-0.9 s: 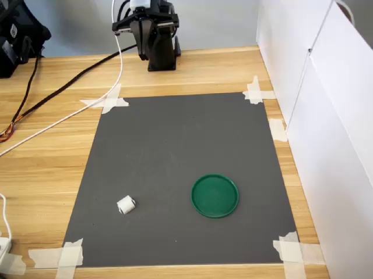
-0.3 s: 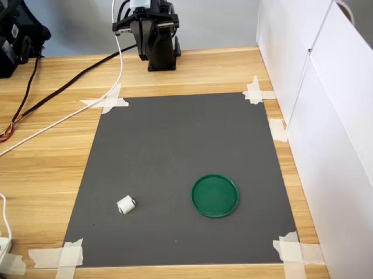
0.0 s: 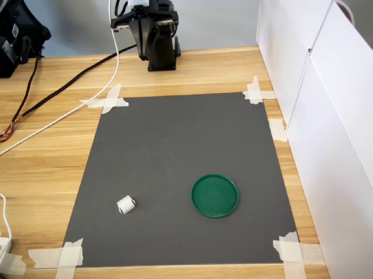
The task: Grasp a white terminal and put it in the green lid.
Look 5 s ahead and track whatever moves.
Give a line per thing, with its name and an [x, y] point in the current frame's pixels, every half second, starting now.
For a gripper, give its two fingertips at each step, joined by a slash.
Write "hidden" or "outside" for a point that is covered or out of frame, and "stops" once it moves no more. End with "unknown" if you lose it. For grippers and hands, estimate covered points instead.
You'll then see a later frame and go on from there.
gripper: [144, 60]/[144, 60] [138, 65]/[138, 65] [129, 86]/[129, 86] [126, 109]/[126, 109] [133, 133]/[133, 133] [136, 142]/[108, 158] [136, 150]/[100, 178] [137, 171]/[103, 197] [140, 183]/[107, 208] [141, 190]/[110, 215] [140, 192]/[110, 216]

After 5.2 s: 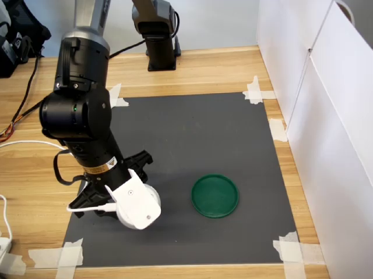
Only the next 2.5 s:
white terminal: hidden hidden [214, 178] [213, 183] [212, 189] [212, 190]
gripper: [139, 192]/[112, 215] [134, 193]/[118, 205] [185, 173]/[171, 186] [217, 176]/[207, 190] [217, 179]/[204, 196] [212, 155]/[188, 174]

